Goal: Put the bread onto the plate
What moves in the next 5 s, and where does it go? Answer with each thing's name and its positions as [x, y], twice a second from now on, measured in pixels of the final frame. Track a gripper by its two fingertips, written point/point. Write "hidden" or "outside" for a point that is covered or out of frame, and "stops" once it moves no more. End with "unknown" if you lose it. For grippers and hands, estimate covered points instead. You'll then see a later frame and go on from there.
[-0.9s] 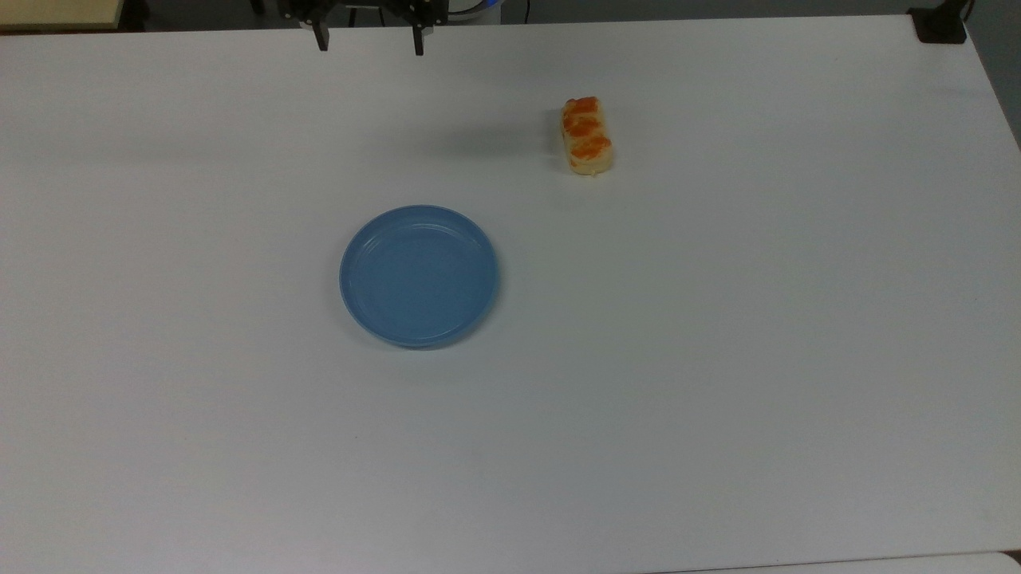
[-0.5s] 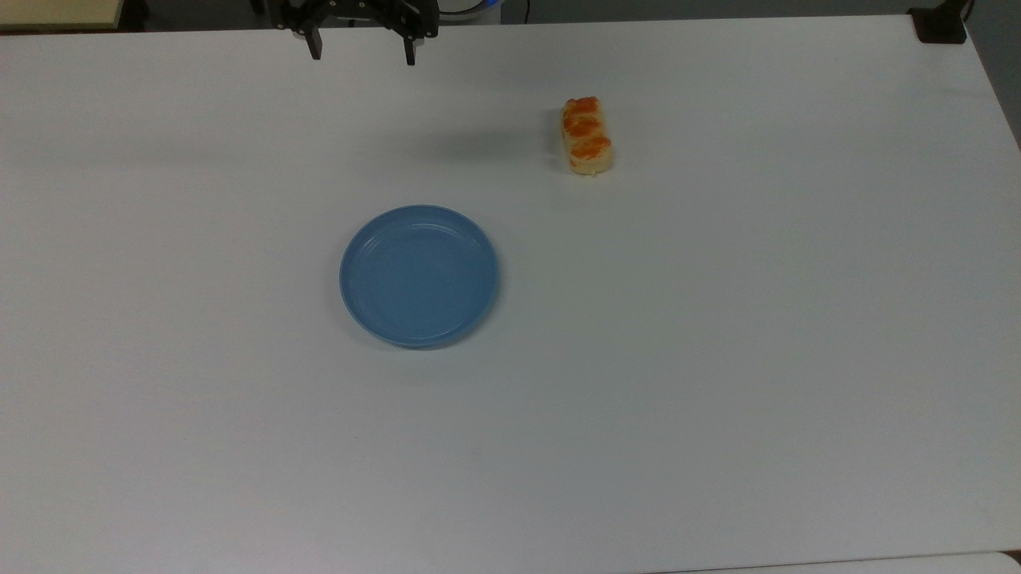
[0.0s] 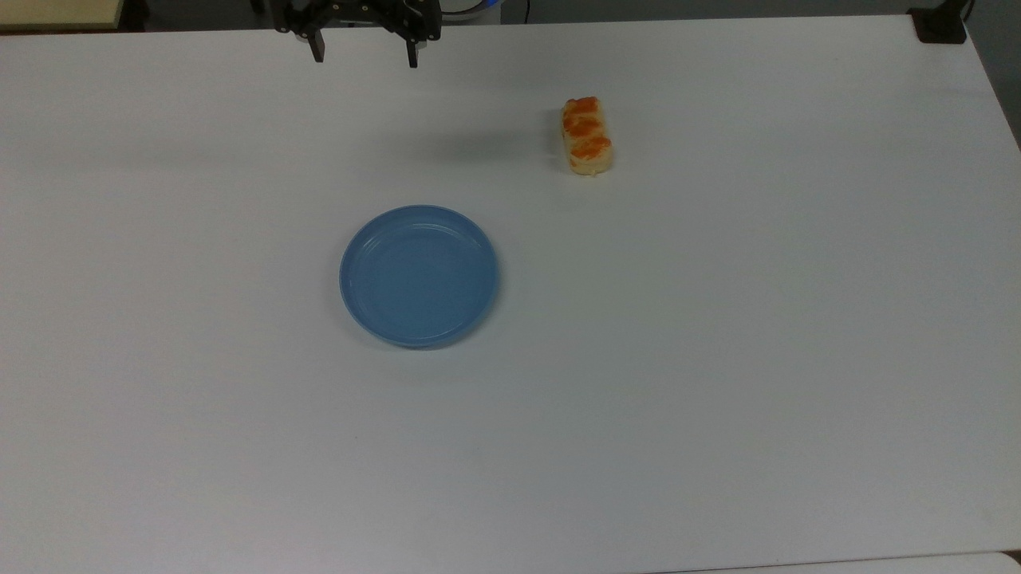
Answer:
golden bread loaf: [585, 136] [585, 136] [585, 136] [585, 136] [585, 136] [587, 136] [569, 96] [483, 79] [390, 206] [402, 259] [409, 268]
gripper: [328, 62]/[410, 65] [357, 65]/[440, 65] [495, 17]/[576, 16] [564, 36]/[636, 39] [557, 114]/[618, 115] [568, 136]/[616, 134] [564, 97]/[579, 97] [476, 68]/[490, 67] [373, 193]/[390, 193] [392, 257]/[419, 257] [369, 245]/[441, 247]

